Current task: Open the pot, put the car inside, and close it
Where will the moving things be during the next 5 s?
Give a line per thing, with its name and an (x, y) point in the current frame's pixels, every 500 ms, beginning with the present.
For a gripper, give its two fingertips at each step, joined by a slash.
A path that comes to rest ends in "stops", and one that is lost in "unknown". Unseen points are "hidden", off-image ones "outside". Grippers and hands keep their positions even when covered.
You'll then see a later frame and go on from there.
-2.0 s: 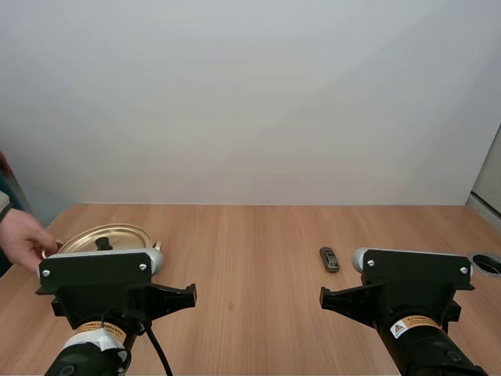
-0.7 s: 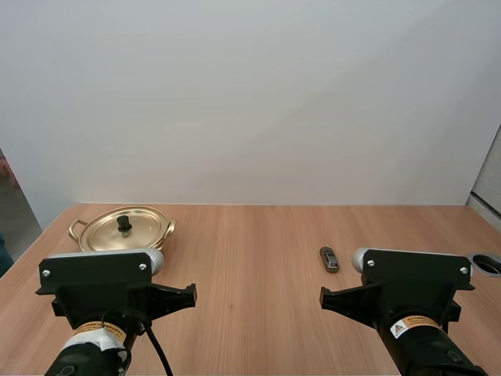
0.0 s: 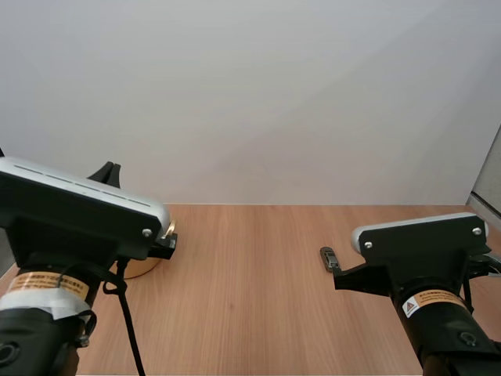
gold lid with black knob: (123, 231) (123, 231) (123, 231) (123, 231) (123, 231) (122, 227) (126, 220) (121, 132) (112, 79) (104, 39) (95, 0)
robot's left gripper: (124, 196)/(124, 196) (98, 154)/(98, 154) (65, 124)/(65, 124) (73, 162)/(112, 173) (97, 208)/(128, 216) (108, 221)/(137, 228) (116, 212)/(129, 216) (113, 158)/(127, 161) outside outside outside
robot's right gripper: (379, 251)/(379, 251) (408, 155)/(408, 155) (380, 197)/(380, 197) (365, 202)/(365, 202) (366, 206)/(366, 206) (369, 206)/(369, 206) (367, 208)/(367, 208) (365, 220)/(365, 220) (333, 187)/(357, 183) (324, 216)/(346, 214) (318, 269)/(338, 268)

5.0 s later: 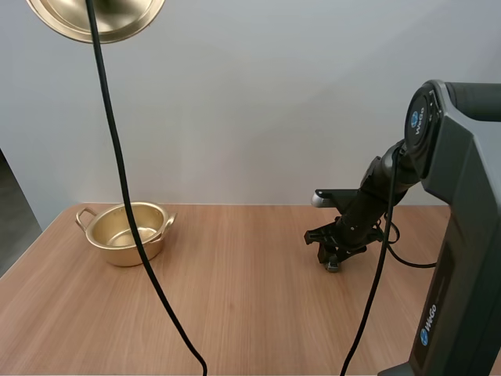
gold lid with black knob: (95, 0) (95, 0) (104, 0) hidden hidden hidden hidden (113, 168) (126, 198) (129, 218) (127, 222)
dark gray toy car: (330, 259) (322, 242) (246, 173) (161, 191) (136, 215) (134, 224) (134, 230) (135, 236) (135, 237) hidden hidden
robot's left gripper: outside outside outside outside outside outside (51, 43)/(76, 50) (96, 151)/(112, 154) (118, 198)/(131, 199) (116, 211)/(129, 213) (107, 205)/(142, 207)
robot's right gripper: (318, 269)/(338, 268) (315, 257)/(328, 256) (230, 159)/(243, 156) (141, 190)/(154, 182) (115, 202)/(128, 194) (116, 237)/(137, 220) (167, 176)/(168, 176) (255, 109)/(255, 109) (275, 77)/(275, 77) (283, 82)/(283, 82) (284, 85)/(284, 85)

